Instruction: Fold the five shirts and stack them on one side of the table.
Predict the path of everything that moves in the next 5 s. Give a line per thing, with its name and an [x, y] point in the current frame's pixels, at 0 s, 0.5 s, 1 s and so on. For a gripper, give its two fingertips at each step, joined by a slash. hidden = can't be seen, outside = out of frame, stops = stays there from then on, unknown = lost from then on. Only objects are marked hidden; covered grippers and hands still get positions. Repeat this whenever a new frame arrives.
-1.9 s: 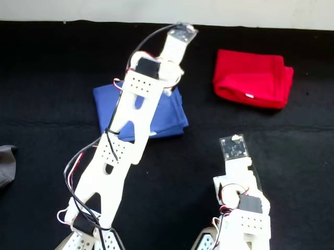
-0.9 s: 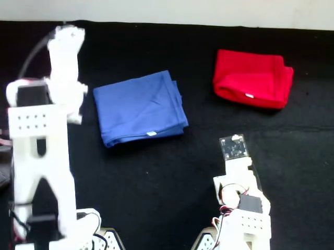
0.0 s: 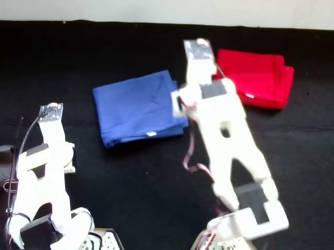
folded blue shirt: [140, 108] [140, 108] [140, 108] [144, 107] [154, 105] [167, 101] [195, 90] [223, 80] [239, 57] [252, 71] [257, 73]
right gripper: [186, 107]/[197, 105] [152, 91]/[169, 89] [159, 90]/[169, 88] [168, 89]/[174, 87] [178, 87]/[184, 85] [192, 83]/[197, 82] [219, 76]/[223, 75] [245, 68]/[250, 68] [249, 46]/[254, 47] [269, 66]/[274, 66] [277, 70]/[281, 70]

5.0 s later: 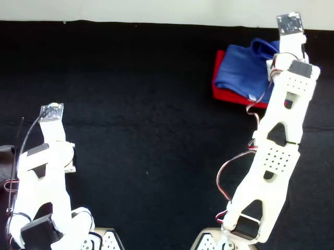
right gripper: [277, 70]/[281, 70] [279, 74]/[286, 77] [276, 83]/[288, 91] [277, 70]/[290, 76] [256, 70]/[268, 73] [276, 78]/[287, 80] [296, 66]/[306, 68] [292, 77]/[302, 80] [288, 88]/[297, 91] [299, 69]/[307, 74] [247, 68]/[257, 70]

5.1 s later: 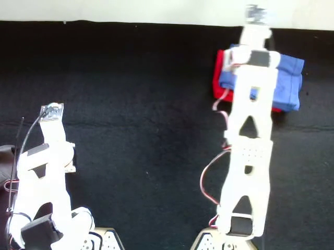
folded blue shirt: [262, 78] [262, 78] [262, 78] [262, 78] [262, 78] [263, 78] [263, 78] [264, 78] [264, 78] [261, 79] [255, 81]
right gripper: [233, 69]/[244, 70] [217, 87]/[233, 84] [215, 91]/[233, 86] [215, 88]/[233, 84] [216, 85]/[233, 81] [222, 88]/[238, 84] [229, 90]/[244, 87] [232, 88]/[245, 86] [234, 85]/[244, 84] [234, 85]/[242, 83] [225, 88]/[234, 84]

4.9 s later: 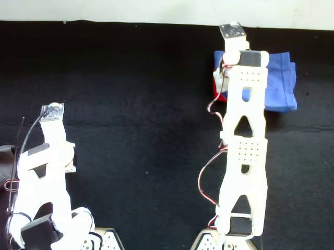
left gripper: [70, 163]/[62, 165] [70, 163]/[62, 165] [70, 163]/[62, 165] [70, 163]/[62, 165] [70, 163]/[62, 165] [66, 163]/[55, 165] [44, 161]/[25, 166] outside outside outside outside
right gripper: [226, 89]/[235, 86] [217, 81]/[232, 77] [216, 95]/[229, 90] [233, 66]/[247, 64] [205, 106]/[220, 103] [205, 169]/[217, 166] [207, 186]/[218, 183] [207, 190]/[219, 186] stops

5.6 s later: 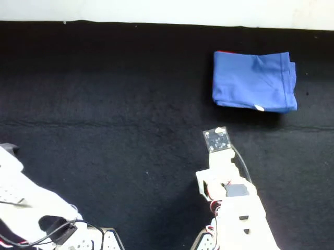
turquoise printed shirt: hidden [137, 76] [105, 104] [85, 124] [73, 131] [71, 133] [72, 133] [89, 130] [116, 128] [142, 127] [169, 125]
gray printed shirt: [6, 164] [31, 143] [39, 136] stops
left gripper: outside [17, 14]/[9, 14] [53, 57]/[42, 57] [55, 102]/[40, 103] [15, 124]/[7, 126] [10, 131]/[6, 133] [11, 131]/[7, 133] [44, 127]/[40, 128] [61, 123]/[51, 121] [77, 119]/[62, 115] [93, 116]/[73, 108]
right gripper: [207, 190]/[219, 186] [207, 190]/[219, 186] [207, 190]/[219, 186] [207, 188]/[219, 185] [174, 163]/[185, 156] [131, 162]/[144, 149] [126, 157]/[131, 151] [153, 123]/[158, 120] [186, 114]/[191, 111] [220, 104]/[225, 102] [253, 94]/[259, 93]

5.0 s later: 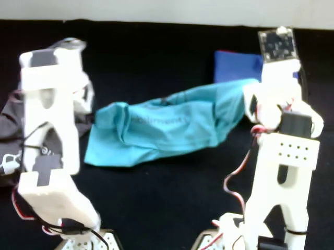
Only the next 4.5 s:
turquoise printed shirt: [169, 125] [169, 125] [169, 126] [169, 128] [184, 108] [207, 82] [177, 117] [148, 124] stops
left gripper: [93, 116]/[73, 108] [111, 127]/[96, 111] [129, 138]/[119, 115] [123, 134]/[120, 128] [118, 102]/[114, 99] [114, 101]/[109, 98] [113, 147]/[108, 144] [94, 142]/[84, 140] [79, 137]/[61, 139] [72, 143]/[56, 145]
right gripper: [253, 94]/[259, 93] [253, 95]/[258, 94] [252, 96]/[258, 95] [250, 101]/[256, 99] [275, 82]/[281, 82] [325, 26]/[331, 27] [256, 40]/[262, 40] [199, 68]/[208, 65] [194, 83]/[212, 77] [159, 104]/[175, 96]

